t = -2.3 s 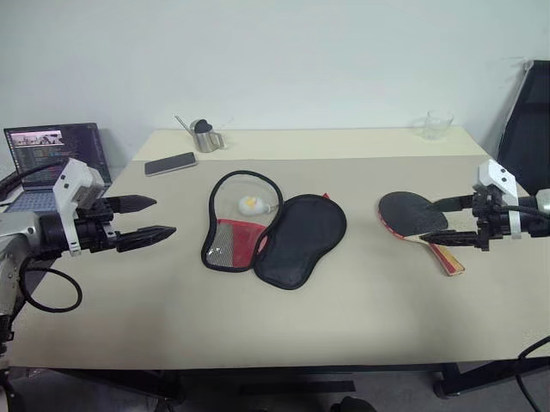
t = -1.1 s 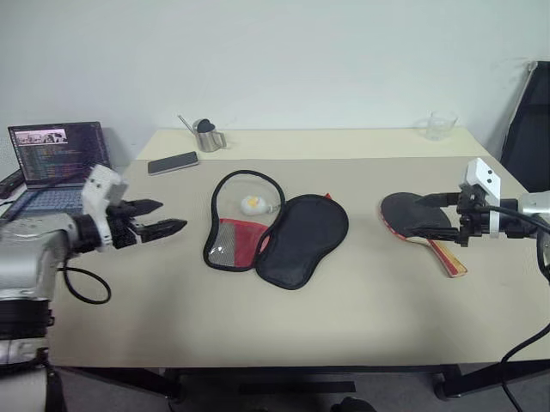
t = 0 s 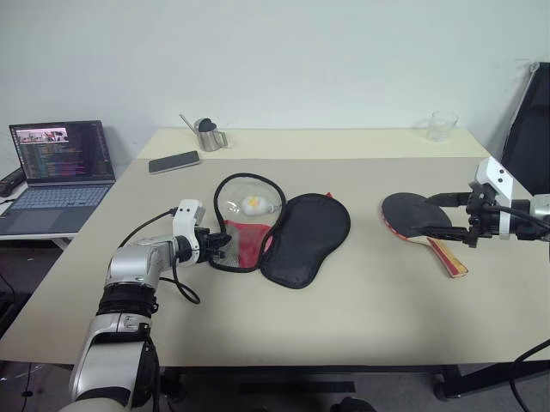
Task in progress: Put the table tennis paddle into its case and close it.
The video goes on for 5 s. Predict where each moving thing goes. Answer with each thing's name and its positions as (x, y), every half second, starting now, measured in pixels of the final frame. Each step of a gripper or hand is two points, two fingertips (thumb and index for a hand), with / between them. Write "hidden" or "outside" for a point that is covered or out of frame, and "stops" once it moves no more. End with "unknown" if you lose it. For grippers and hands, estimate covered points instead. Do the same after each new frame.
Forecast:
black table tennis paddle: (419, 226) (421, 226) (423, 227) (425, 228) (425, 228) (425, 228) (422, 227) (419, 223) (378, 198) (313, 169) (306, 189)
red and black paddle case: (278, 230) (287, 222) (295, 216) (303, 210) (301, 213) (297, 216) (292, 219) (287, 220) (285, 220) (284, 219) (279, 219)
left gripper: (230, 237)/(225, 253) (244, 231)/(240, 248) (261, 228)/(256, 246) (278, 226)/(272, 243) (268, 221)/(269, 241) (258, 213)/(267, 236) (250, 207)/(266, 232) (249, 206)/(266, 231) (242, 209)/(259, 233) (232, 215)/(251, 236) (231, 219)/(252, 241)
right gripper: (425, 200)/(415, 229) (424, 200)/(415, 229) (423, 199)/(415, 229) (423, 199)/(414, 228) (429, 212)/(418, 235) (437, 227)/(424, 244) (441, 238)/(425, 250) (438, 237)/(424, 243) (395, 216)/(382, 219) (326, 191)/(315, 193) (318, 209)/(308, 212)

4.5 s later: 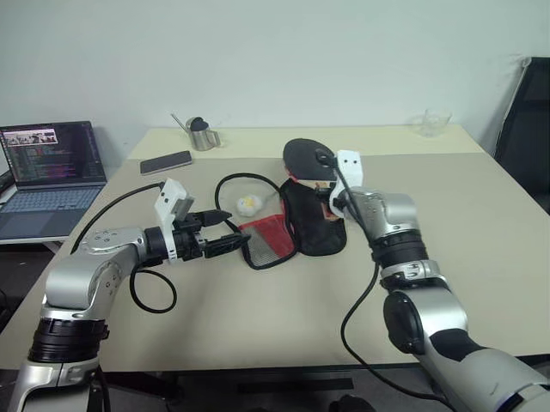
black table tennis paddle: (313, 169) (306, 189) (305, 201) (305, 204) (306, 204) (306, 204) (306, 204) (305, 203) (307, 203) stops
left gripper: (232, 215)/(251, 236) (231, 219)/(252, 241) (231, 221)/(252, 242) (230, 220)/(252, 242) (229, 220)/(252, 241) (229, 220)/(251, 241) (234, 218)/(255, 241) (221, 215)/(243, 237) (193, 222)/(211, 236) (213, 233)/(220, 238) (248, 224)/(253, 227)
right gripper: (326, 191)/(315, 193) (318, 209)/(308, 212) (316, 219)/(306, 222) (316, 223)/(306, 226) (317, 224)/(306, 227) (318, 224)/(305, 227) (326, 217)/(305, 221) (343, 207)/(321, 215) (355, 201)/(341, 216) (356, 198)/(346, 219) (361, 201)/(349, 223)

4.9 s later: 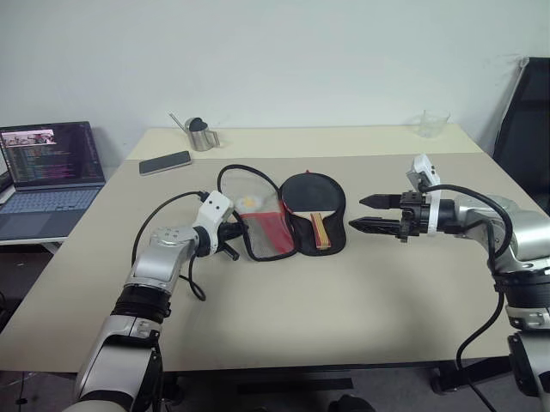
black table tennis paddle: (310, 203) (315, 204) (319, 205) (319, 205) (316, 205) (309, 206) (301, 209) (297, 209) (297, 209) (299, 210) (310, 229)
red and black paddle case: (284, 213) (299, 213) (314, 212) (319, 212) (316, 212) (309, 213) (301, 215) (297, 215) (297, 215) (300, 217) (311, 237)
white and yellow plush keychain: (249, 204) (252, 204) (256, 204) (255, 204) (253, 204) (247, 207) (240, 210) (237, 210) (237, 210) (240, 210) (249, 208)
left gripper: (243, 225)/(247, 228) (269, 218)/(276, 223) (294, 212)/(304, 218) (287, 203)/(302, 214) (249, 207)/(267, 232) (246, 222)/(264, 249) (241, 223)/(260, 250) (241, 225)/(261, 253) (242, 230)/(262, 257) (246, 231)/(265, 260) (251, 234)/(268, 263)
right gripper: (359, 201)/(348, 223) (367, 199)/(354, 221) (374, 198)/(359, 219) (369, 207)/(358, 222) (349, 227)/(352, 233) (340, 231)/(351, 245) (319, 230)/(331, 246) (302, 233)/(312, 246) (307, 239)/(310, 244) (312, 242)/(315, 247) (328, 269)/(330, 274)

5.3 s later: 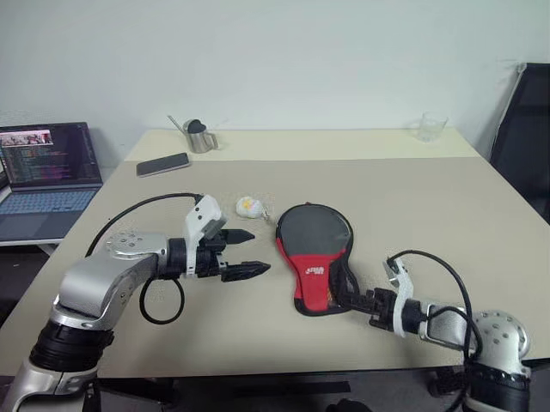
black table tennis paddle: (315, 249) (315, 282) (315, 284) (316, 284) (315, 283) (321, 284) (316, 284) stops
red and black paddle case: (316, 257) (316, 292) (316, 295) (317, 294) (315, 294) (322, 294) (317, 294) stops
white and yellow plush keychain: (250, 208) (256, 219) (256, 219) (260, 219) (259, 219) (265, 215) (258, 219) (262, 222) (265, 222) (272, 204) (305, 203)
left gripper: (255, 237)/(271, 266) (261, 243)/(273, 273) (260, 243)/(272, 273) (260, 241)/(273, 271) (252, 211)/(271, 234) (254, 203)/(278, 215) (256, 210)/(275, 220) (261, 213)/(276, 219) (266, 215)/(272, 218) (272, 198)/(277, 202) (306, 198)/(310, 203)
right gripper: (336, 296)/(338, 302) (340, 340)/(341, 347) (334, 345)/(335, 351) (342, 344)/(346, 350) (378, 215)/(361, 230) (319, 248)/(298, 262) (312, 255)/(291, 271) (311, 257)/(290, 272) (312, 257)/(291, 272) (315, 259)/(294, 275) (315, 269)/(294, 286)

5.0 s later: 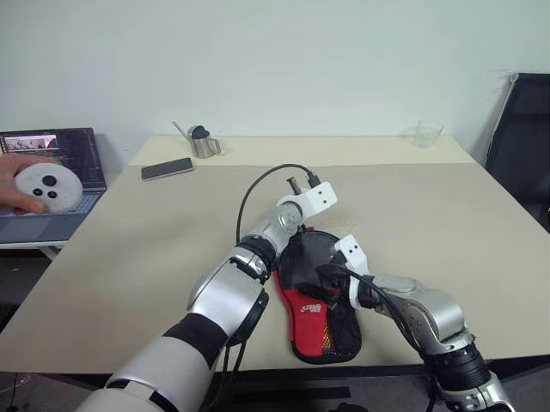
white and yellow plush keychain: (305, 203) (324, 211) (342, 216) (342, 221) (336, 220) (330, 217) (337, 218) (333, 217) stops
white handheld controller: (47, 189) (89, 215) (114, 248) (98, 272) (2, 251) hidden hidden hidden hidden hidden hidden
left gripper: (306, 198)/(310, 203) (325, 206)/(329, 211) (344, 212)/(347, 216) (344, 217)/(347, 221) (335, 209)/(356, 239) (308, 140)/(333, 154) (280, 191)/(296, 215) (296, 232)/(318, 249) (305, 249)/(328, 262) stops
right gripper: (315, 269)/(294, 286) (316, 277)/(295, 295) (314, 282)/(293, 300) (311, 282)/(290, 299) (309, 278)/(289, 296) (323, 276)/(307, 297) (322, 273)/(307, 293) (357, 190)/(336, 201) (355, 179)/(331, 184) (339, 211)/(320, 219) (333, 214)/(326, 217)
human hand: (43, 209)/(60, 162) (82, 240)/(109, 193) (101, 282)/(143, 233) (80, 305)/(150, 239) (0, 273)/(73, 220) outside outside outside outside outside outside

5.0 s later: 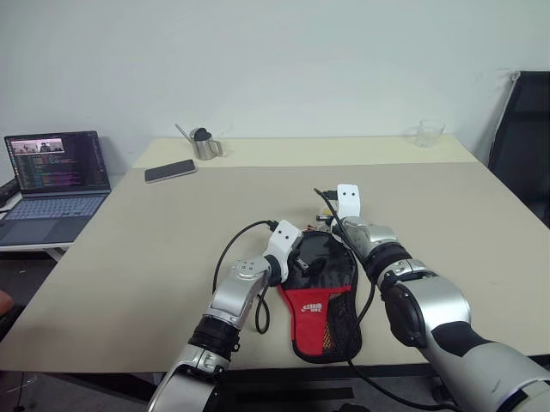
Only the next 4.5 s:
black table tennis paddle: (317, 285) (323, 286) (326, 286) (329, 287) (332, 288) (332, 288) (331, 288) (331, 288) (326, 287) (327, 285)
red and black paddle case: (318, 295) (324, 296) (327, 296) (330, 297) (333, 299) (332, 299) (332, 299) (332, 299) (327, 297) (327, 296)
white and yellow plush keychain: (332, 215) (362, 214) (389, 238) (391, 289) (391, 341) (387, 405) (376, 400) (377, 397) (369, 384) (371, 381)
left gripper: (303, 248)/(326, 260) (310, 249)/(332, 262) (313, 249)/(334, 262) (316, 248)/(338, 261) (319, 248)/(340, 261) (318, 246)/(338, 259) (318, 246)/(338, 259) (318, 246)/(338, 259) (270, 215)/(285, 245) (162, 235)/(174, 265)
right gripper: (333, 214)/(326, 217) (363, 211)/(357, 215) (393, 235)/(388, 242) (399, 283)/(394, 294) (404, 332)/(400, 348) (398, 390)/(402, 410) (380, 368)/(394, 410) (380, 315)/(389, 365) (405, 229)/(401, 261) (471, 216)/(465, 242)

